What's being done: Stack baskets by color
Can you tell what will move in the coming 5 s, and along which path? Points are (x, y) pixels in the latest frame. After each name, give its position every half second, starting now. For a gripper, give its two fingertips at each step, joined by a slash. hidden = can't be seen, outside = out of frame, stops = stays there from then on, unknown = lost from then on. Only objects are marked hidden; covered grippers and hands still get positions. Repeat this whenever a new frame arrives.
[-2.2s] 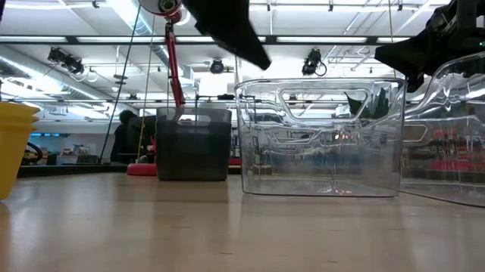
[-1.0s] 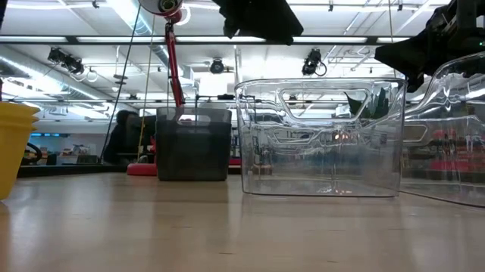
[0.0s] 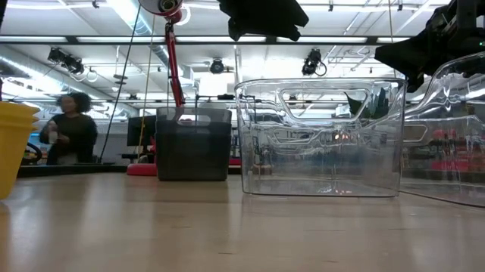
robot's left gripper: (300, 35)/(307, 23) (295, 47)/(302, 40) (285, 62)/(291, 56) (290, 56)/(299, 47) (291, 56)/(299, 47) (291, 56)/(299, 47) (291, 56)/(299, 47) (299, 44)/(307, 34) (297, 43)/(305, 38) (269, 68)/(270, 62) (238, 57)/(234, 46)

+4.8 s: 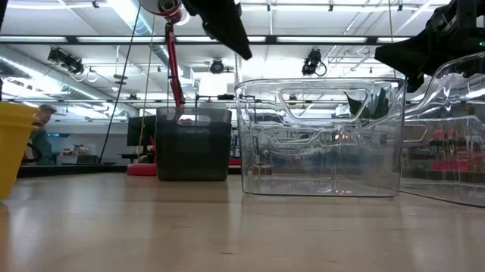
robot's left gripper: (251, 57)/(249, 47) (242, 36)/(236, 22) (328, 44)/(341, 19) (441, 9)/outside (404, 27)/(424, 12) (326, 26)/(326, 24) (301, 11)/(298, 10) (305, 66)/(301, 67) (285, 62)/(282, 61) (291, 25)/(290, 18) (291, 16)/(291, 7)
robot's right gripper: (375, 51)/(374, 55) (375, 51)/(374, 55) (375, 51)/(374, 55) (375, 50)/(374, 54) (375, 50)/(374, 54) (381, 26)/(379, 31) outside (399, 6)/(397, 8) (453, 0)/(452, 1) outside outside

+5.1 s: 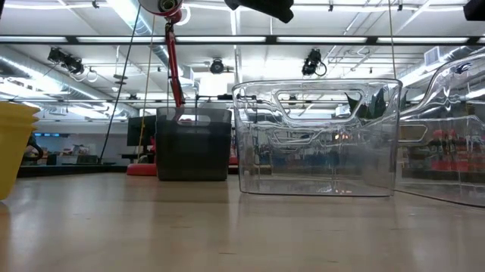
clear plastic basket: (317, 138) (317, 138) (317, 138) (317, 138) (317, 138) (317, 138) (317, 138) (317, 138) (343, 138) (363, 137) (377, 137)
clear plastic basket: (441, 134) (439, 134) (439, 134) (438, 134) (436, 134) (416, 98) (376, 43) (329, 42) (347, 72) (365, 93) (376, 108)
robot's left gripper: (291, 17)/(291, 7) (282, 25)/(282, 16) (279, 26)/(279, 17) (273, 30)/(273, 22) (272, 31)/(272, 22) (248, 17)/(245, 5) outside outside outside outside outside
robot's right gripper: outside outside outside outside outside outside outside outside (367, 46)/(367, 46) (405, 64)/(400, 68) (398, 39)/(384, 49)

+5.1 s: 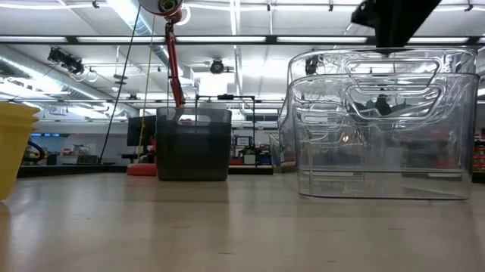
clear plastic basket: (380, 137) (380, 137) (380, 137) (380, 137) (380, 137) (380, 137) (380, 137) (380, 137) (380, 137) (385, 136) (401, 133)
clear plastic basket: (379, 113) (379, 113) (379, 113) (379, 113) (379, 113) (379, 113) (379, 113) (379, 113) (379, 113) (383, 111) (399, 104)
clear plastic basket: (321, 150) (321, 150) (321, 150) (319, 149) (316, 148) (322, 133) (327, 89) (332, 46) (355, 26) (384, 36) (398, 57)
robot's right gripper: (393, 52)/(382, 59) (383, 93)/(376, 93) (375, 121)/(366, 120) (376, 130)/(367, 130) (365, 148)/(364, 148) (354, 119)/(354, 119) (341, 69)/(341, 69) (346, 21)/(346, 21) (381, 3)/(381, 3) (417, 38)/(417, 38) (462, 6)/(460, 8)

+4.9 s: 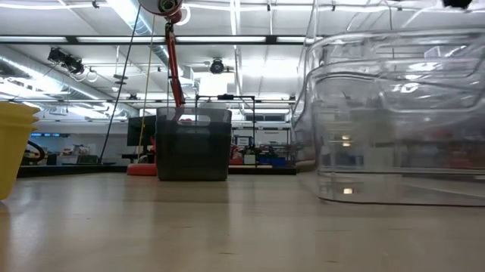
clear plastic basket: (399, 54) (396, 66) (395, 77) stops
robot's left gripper: outside outside outside outside outside outside outside outside outside (113, 9)/(112, 8) (112, 21)/(110, 19)
robot's right gripper: (463, 7)/(462, 8) (446, 6)/(427, 23) (368, 31)/(352, 46) (345, 52)/(335, 64) (354, 27)/(344, 41) (362, 32)/(354, 45) (371, 31)/(362, 44) (371, 27)/(364, 40) (373, 27)/(366, 39) (375, 38)/(370, 50) (372, 46)/(369, 58)

